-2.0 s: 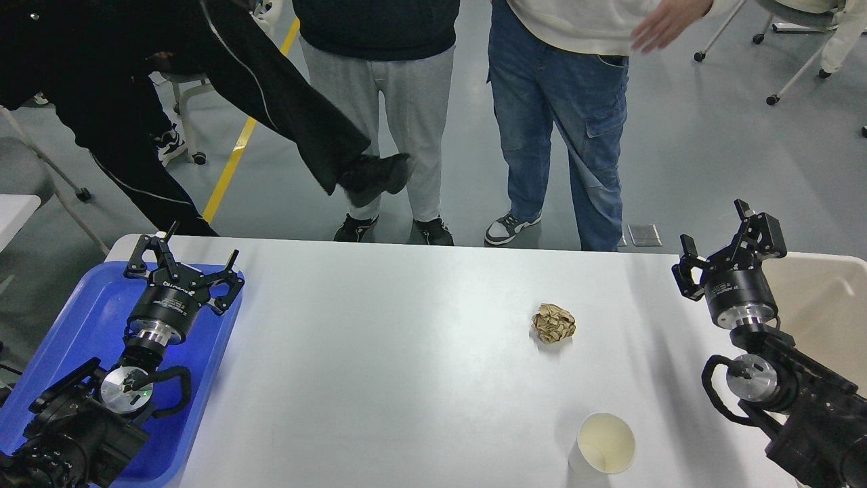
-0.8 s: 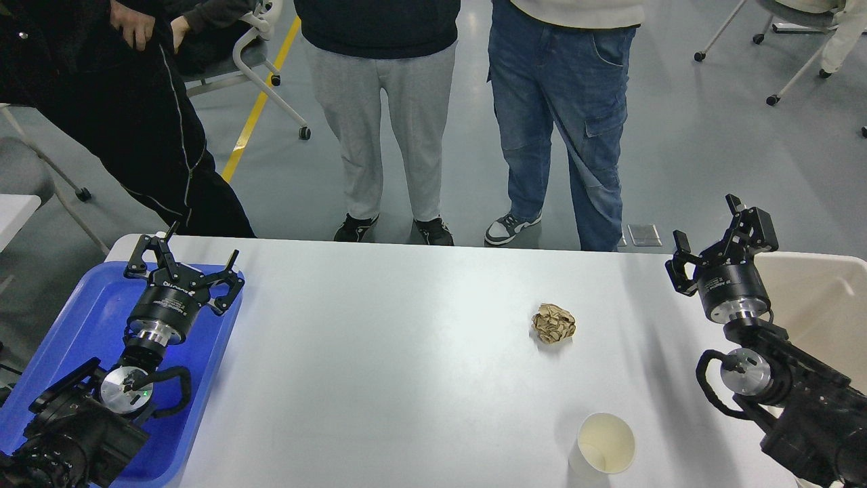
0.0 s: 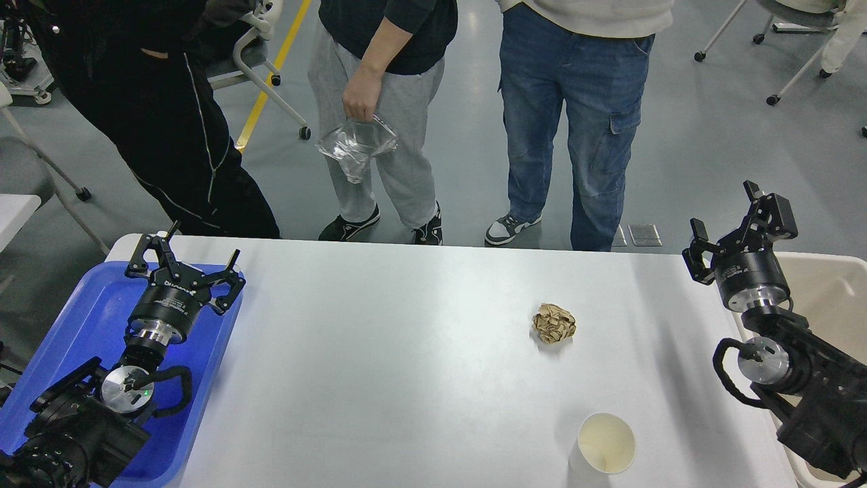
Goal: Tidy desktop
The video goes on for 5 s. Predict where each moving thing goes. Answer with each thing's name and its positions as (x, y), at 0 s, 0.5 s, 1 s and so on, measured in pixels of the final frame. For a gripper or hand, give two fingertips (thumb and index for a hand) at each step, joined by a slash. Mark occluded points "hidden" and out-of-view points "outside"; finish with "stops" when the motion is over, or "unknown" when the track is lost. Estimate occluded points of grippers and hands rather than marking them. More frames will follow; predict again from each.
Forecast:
white paper cup: (601, 449) (601, 449) (601, 449) (601, 449) (601, 449) (601, 449) (601, 449) (601, 449) (601, 449) (599, 450) (600, 419)
crumpled foil tray: (356, 145) (405, 137) (453, 154) (445, 149) (403, 147) (418, 122) (338, 105) (335, 107) (335, 103) (358, 96) (326, 100)
hand on the left: outside outside outside (329, 77)/(315, 89) (306, 105)/(294, 115) (304, 93)/(299, 107) (352, 83)/(340, 93) (343, 70)/(330, 82) (341, 45)/(324, 61) (336, 28)/(317, 46) (314, 28)/(295, 46)
hand on the right: (355, 117)/(366, 123) (405, 108)/(416, 113) (446, 127)/(457, 134) (439, 121)/(449, 128) (411, 112)/(421, 121) (413, 89)/(423, 96) (357, 75)/(365, 87) (346, 76)/(357, 88) (342, 77)/(357, 90) (343, 72)/(356, 77) (332, 68)/(335, 79)
robot's right gripper: (758, 181)/(708, 214) (753, 181)/(703, 214) (749, 181)/(700, 215) (720, 179)/(676, 217) (667, 177)/(649, 220) (603, 216)/(622, 248) (586, 332)/(625, 325) (585, 388)/(624, 368) (580, 427)/(612, 403) (584, 420)/(584, 420) (590, 410)/(590, 410)

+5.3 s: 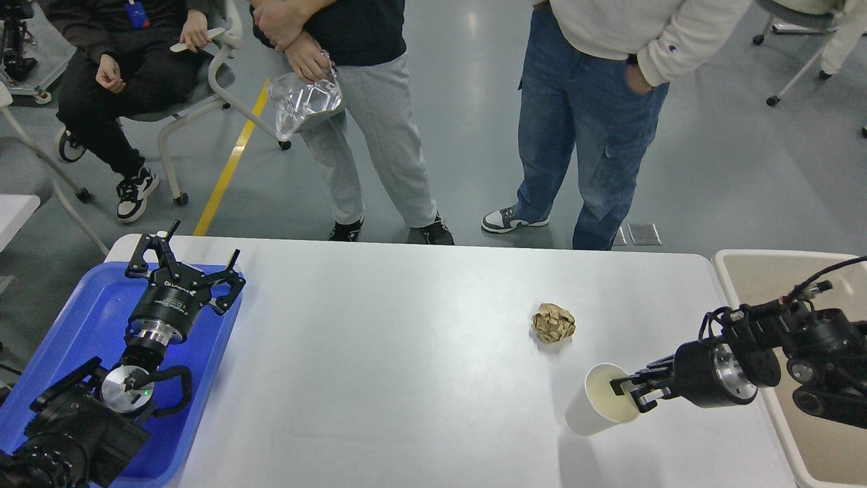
white paper cup: (601, 400) (623, 321) (641, 282) (663, 252) (711, 208) (768, 205) (818, 243) (829, 300) (836, 345) (813, 374) hidden
crumpled foil tray: (306, 102) (299, 115) (339, 99) (333, 111) (341, 112) (344, 111) (349, 111) (338, 118) (331, 113) (380, 112) hidden
hand on the left: (301, 28)/(282, 46) (300, 31)/(281, 49) (304, 34)/(286, 52) (306, 34)/(287, 52) (309, 33)/(290, 51) (313, 33)/(294, 50) (317, 37)/(297, 52) (330, 60)/(326, 75) (337, 75)/(338, 85) (327, 102)/(327, 114) (309, 111)/(308, 124)
hand on the right: (325, 65)/(321, 80) (317, 78)/(316, 92) (326, 74)/(329, 91) (322, 72)/(322, 86) (330, 67)/(330, 80) (330, 65)/(330, 79) (335, 69)/(333, 84) (312, 63)/(319, 77) (344, 79)/(357, 95) (382, 81)/(394, 94) outside
robot's right gripper: (595, 387)/(595, 387) (618, 299)/(618, 299) (636, 253)/(636, 253) (661, 235)/(661, 235) (719, 193)/(719, 193) (796, 177)/(796, 177) (850, 225)/(850, 225) (856, 314)/(856, 314) (857, 364)/(857, 364) outside/(866, 394) outside/(866, 405)

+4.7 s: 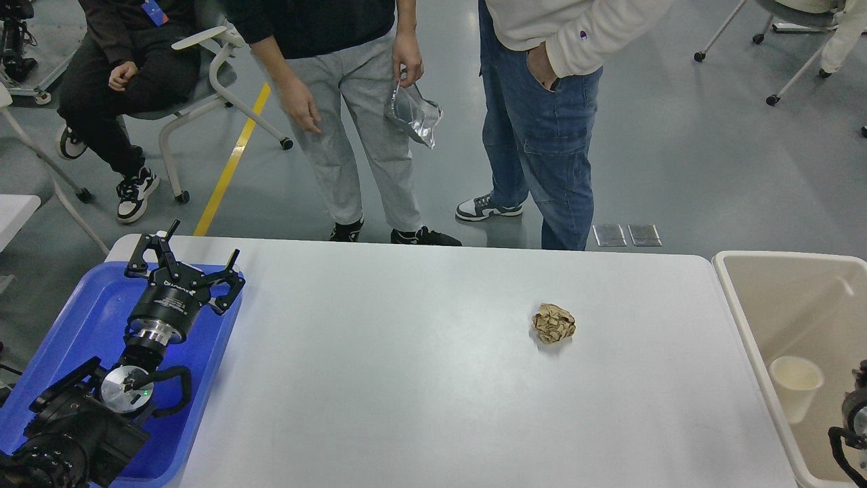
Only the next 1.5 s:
hand on the left: (318, 119)/(318, 133) (301, 103)/(298, 115) (342, 112)/(335, 124) (398, 123)/(386, 137)
robot's right gripper: outside/(864, 410) outside/(861, 388) outside/(846, 317) (818, 170)/(765, 210)

